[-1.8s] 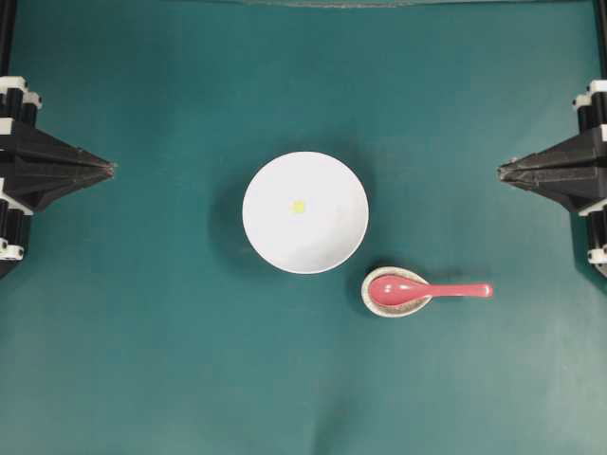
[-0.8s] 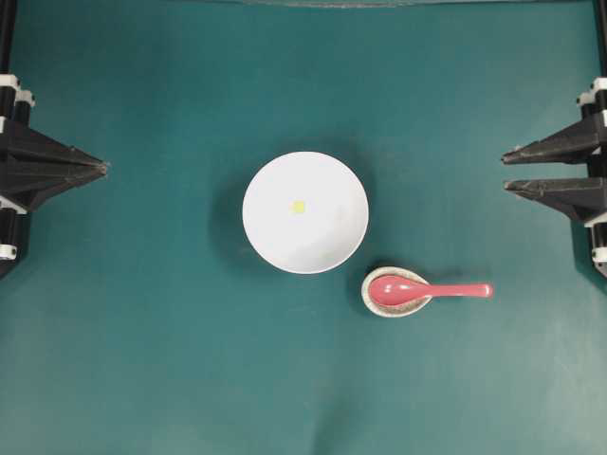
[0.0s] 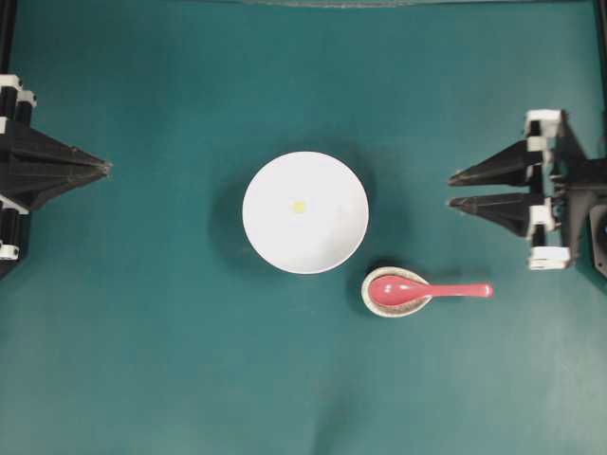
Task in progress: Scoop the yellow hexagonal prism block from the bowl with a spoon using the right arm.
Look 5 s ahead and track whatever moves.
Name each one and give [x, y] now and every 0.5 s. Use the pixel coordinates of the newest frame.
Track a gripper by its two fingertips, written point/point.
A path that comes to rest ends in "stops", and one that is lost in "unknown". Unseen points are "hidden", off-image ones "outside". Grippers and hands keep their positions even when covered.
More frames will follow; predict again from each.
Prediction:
red ceramic spoon: [423, 290] [423, 290] [423, 290] [423, 290] [423, 290] [423, 290] [423, 290] [421, 291] [414, 265] [388, 229] [362, 211]
right gripper: [449, 181]/[449, 203] [440, 223]/[440, 244] [436, 255]/[436, 275] [436, 269]/[437, 289] [435, 278]/[437, 298] [436, 280]/[437, 299] [436, 281]/[437, 299] [434, 282]/[435, 299] [431, 255]/[431, 273] [413, 219]/[412, 235] [387, 200]/[386, 214]

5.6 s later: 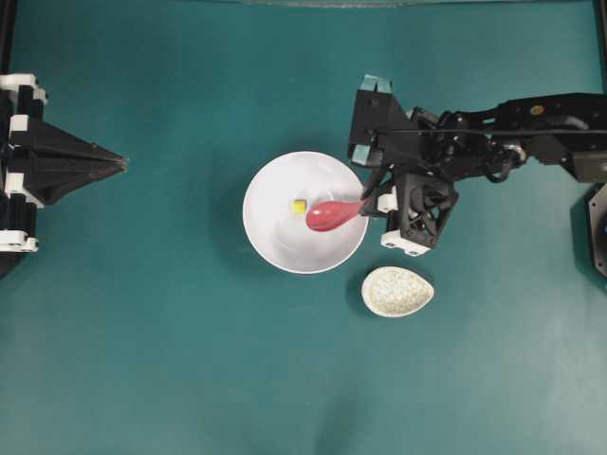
red ceramic spoon: [343, 212] [337, 215] [321, 205] [310, 188] [319, 192] [333, 203] [347, 214] [343, 217] [324, 217] [304, 201] [297, 195]
yellow hexagonal block: [299, 207] [299, 207] [285, 197] [282, 210] [288, 215] [295, 215] [302, 214] [300, 214] [289, 212] [269, 197] [268, 196]
right gripper: [361, 200]/[360, 212] [356, 203]/[354, 215] [341, 195]/[339, 207] [331, 179]/[329, 192] [340, 182]/[338, 195] [354, 192]/[351, 204] [368, 201]/[365, 213] [362, 206]/[358, 218] [344, 206]/[341, 218] [324, 192]/[321, 204] [317, 187]/[314, 199]

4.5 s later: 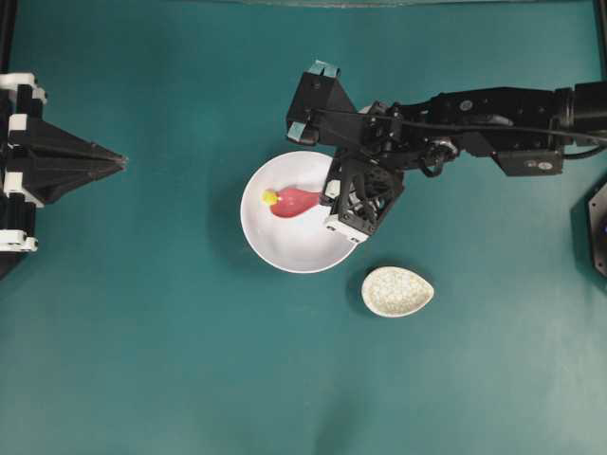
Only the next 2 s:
red ceramic spoon: [303, 201] [297, 195] [299, 187] [316, 174] [328, 170]
yellow hexagonal block: [269, 197] [268, 196] [272, 188] [293, 173] [305, 168]
right gripper: [323, 192]/[321, 204] [317, 187]/[314, 198] [324, 179]/[322, 192] [350, 166]/[347, 182] [363, 159]/[360, 178]

